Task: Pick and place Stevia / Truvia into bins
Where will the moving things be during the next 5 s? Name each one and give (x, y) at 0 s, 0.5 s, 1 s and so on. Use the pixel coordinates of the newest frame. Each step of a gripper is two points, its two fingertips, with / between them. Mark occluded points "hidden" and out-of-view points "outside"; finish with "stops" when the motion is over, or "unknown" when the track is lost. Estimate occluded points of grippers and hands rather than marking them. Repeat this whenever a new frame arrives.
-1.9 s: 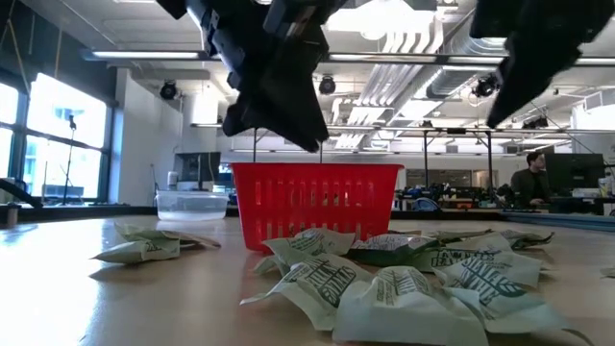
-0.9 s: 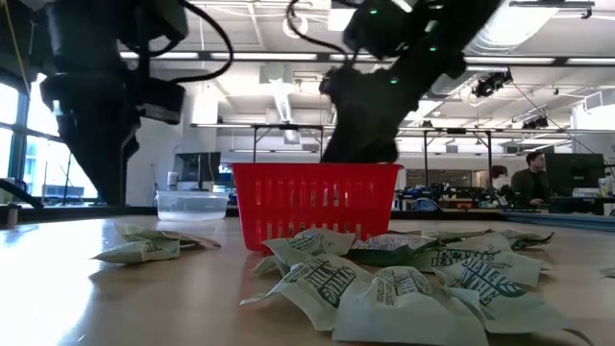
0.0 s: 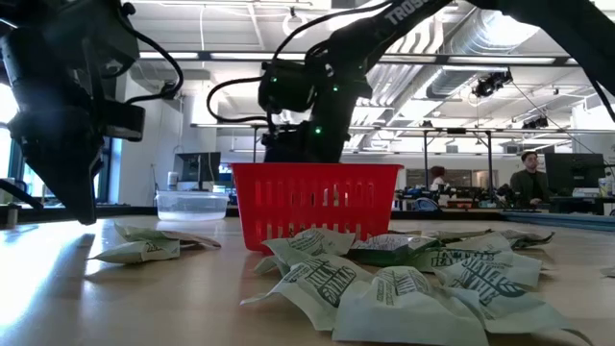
pale green sweetener packet: hidden hidden (337, 124) (354, 132) hidden hidden hidden hidden hidden hidden hidden
pale green sweetener packet: (144, 235) (144, 235) (144, 235) (144, 235) (143, 234) (145, 234) (163, 235) (154, 223) (145, 212) (206, 175) (307, 130)
pale green sweetener packet: (188, 240) (188, 240) (188, 240) (188, 240) (188, 240) (192, 240) (208, 239) stops
robot's left gripper: (95, 222)/(92, 221) (138, 203)/(142, 192) (167, 185)/(179, 169) (174, 179)/(189, 161) (150, 188)/(163, 165) (99, 247)/(134, 237) (139, 225)/(167, 216) (148, 260)/(179, 251) (111, 256)/(111, 256) (239, 140)/(240, 140) (328, 138)/(337, 127)
robot's right gripper: (309, 239)/(315, 237) (326, 197)/(326, 197) (331, 140)/(331, 142) (284, 127)/(282, 129) (337, 134)/(329, 137) (392, 112)/(390, 112) (390, 110)/(388, 110) (399, 112)/(396, 111) (400, 112)/(397, 110) (440, 73)/(439, 69) (455, 64)/(453, 64)

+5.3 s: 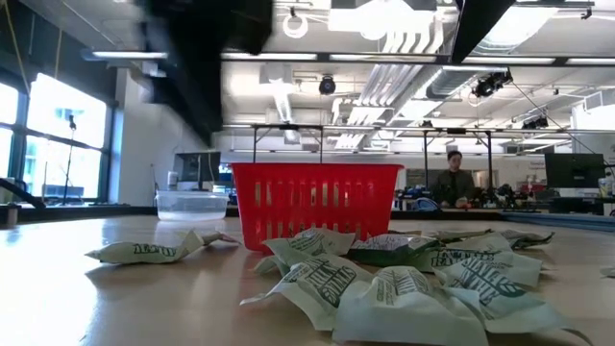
red plastic basket: (316, 206) (316, 206) (316, 206) (316, 206) (316, 206) (298, 206) (286, 206) stops
pale green sweetener packet: (146, 252) (146, 252) (155, 252) (163, 252) (172, 253) (172, 253) (166, 252) (152, 250) (141, 248) (146, 242) (151, 236)
robot's left gripper: (219, 147)/(231, 127) (195, 208)/(214, 197) (195, 244)/(213, 245) (175, 206)/(178, 207) (325, 143)/(332, 133) (170, 172)/(180, 149) (160, 197)/(182, 168) (139, 253)/(175, 245) (105, 188)/(132, 184) (113, 251)/(138, 259) (171, 255)/(177, 261)
robot's right gripper: (455, 64)/(453, 63) (441, 65)/(442, 61) (448, 66)/(448, 63) (443, 65)/(445, 60) (439, 63)/(442, 59) (440, 64)/(443, 58) (439, 67)/(440, 59) (454, 70)/(449, 59) (447, 72)/(445, 60) (441, 80)/(441, 67) (438, 82)/(439, 69)

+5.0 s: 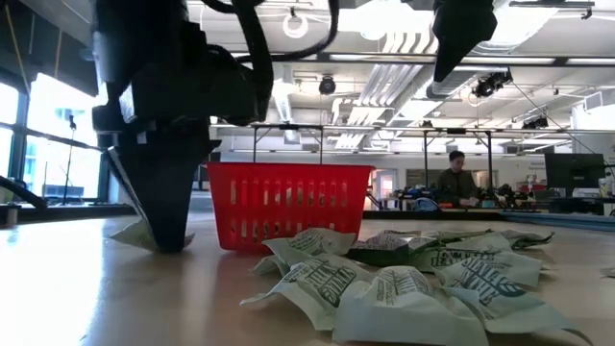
pale green sweetener packet: (151, 236) (242, 149) hidden hidden hidden hidden hidden hidden hidden hidden hidden
pale green sweetener packet: (523, 239) (523, 239) (523, 239) (523, 239) (522, 239) (520, 238) (479, 171) hidden hidden hidden hidden
robot's left gripper: (171, 255)/(177, 261) (192, 167)/(192, 167) (313, 158)/(318, 155) (251, 154)/(259, 150) (224, 131)/(233, 113) (152, 142)/(157, 127) (143, 136)/(144, 116) (149, 151)/(155, 126) (132, 155)/(135, 129) (139, 154)/(142, 130) (143, 152)/(146, 126)
robot's right gripper: (438, 82)/(439, 69) (436, 80)/(438, 68) (427, 87)/(419, 92) (521, 153)/(505, 166) (540, 224)/(512, 220) (536, 272)/(519, 267) (472, 176)/(472, 177) (322, 93)/(325, 103) (412, 150)/(413, 156) (494, 202)/(471, 197) (483, 244)/(461, 236)

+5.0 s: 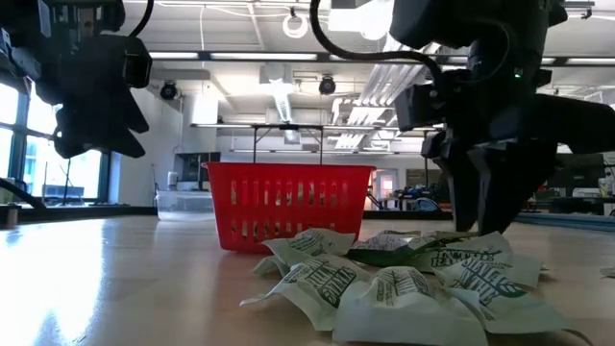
pale green sweetener packet: (452, 237) (440, 229) (412, 190) hidden hidden hidden hidden hidden hidden hidden hidden
pale green sweetener packet: (430, 239) (430, 239) (430, 239) (430, 239) (430, 239) (430, 239) (430, 239) (427, 213) (424, 186) hidden hidden
robot's left gripper: (143, 152)/(146, 126) (142, 152)/(145, 127) (139, 153)/(142, 128) (144, 146)/(147, 119) (143, 141)/(146, 111) (137, 142)/(140, 111) (150, 141)/(155, 113) (152, 142)/(158, 114) (153, 142)/(158, 115) (153, 142)/(157, 115) (143, 142)/(147, 113)
robot's right gripper: (483, 244)/(461, 236) (467, 241)/(465, 240) (443, 208)/(443, 208) (324, 114)/(324, 114) (309, 133)/(319, 148) (471, 178)/(452, 177) (451, 220)/(424, 212) (442, 251)/(412, 244) (453, 248)/(448, 247) (289, 78)/(289, 80) (318, 107)/(328, 122)

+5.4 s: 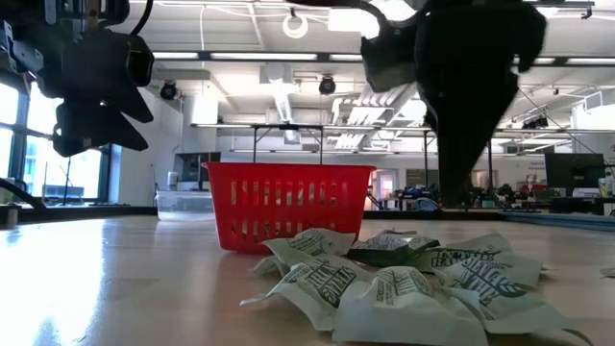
pale green sweetener packet: (399, 235) (395, 236) (391, 237) (403, 238) (439, 226) (352, 159) hidden hidden hidden hidden hidden
robot's left gripper: (145, 144)/(150, 116) (146, 145)/(151, 116) (146, 145)/(151, 117) (144, 148)/(148, 121) (144, 148)/(149, 120) (145, 148)/(150, 120) (147, 147)/(152, 121) (149, 147)/(155, 121) (154, 142)/(160, 115) stops
robot's right gripper: (445, 196)/(445, 198) (398, 224)/(418, 223) (372, 223)/(391, 221) (391, 252)/(408, 249) (458, 262)/(459, 262) (325, 118)/(326, 118) (272, 119)/(287, 138) (292, 142)/(294, 145) (272, 177)/(272, 177) (268, 202)/(268, 202) (296, 148)/(297, 149)

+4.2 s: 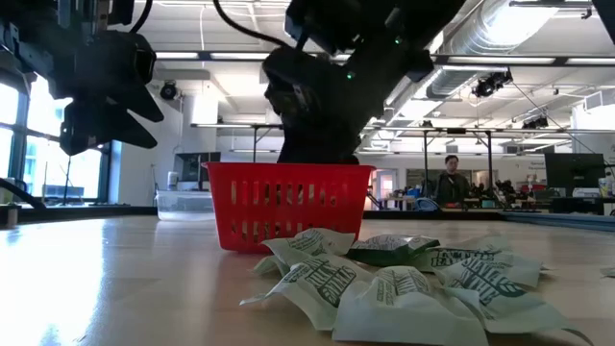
pale green sweetener packet: (610, 273) (610, 273) (610, 273) (610, 273) hidden hidden (363, 114) hidden hidden hidden hidden
robot's right gripper: (265, 199)/(265, 199) (234, 153)/(234, 153) (380, 151)/(380, 152) outside outside (568, 229)/(569, 230) (321, 108)/(322, 109) (272, 158)/(276, 163) (292, 159)/(296, 162) (299, 201)/(302, 202) (317, 139)/(320, 140)

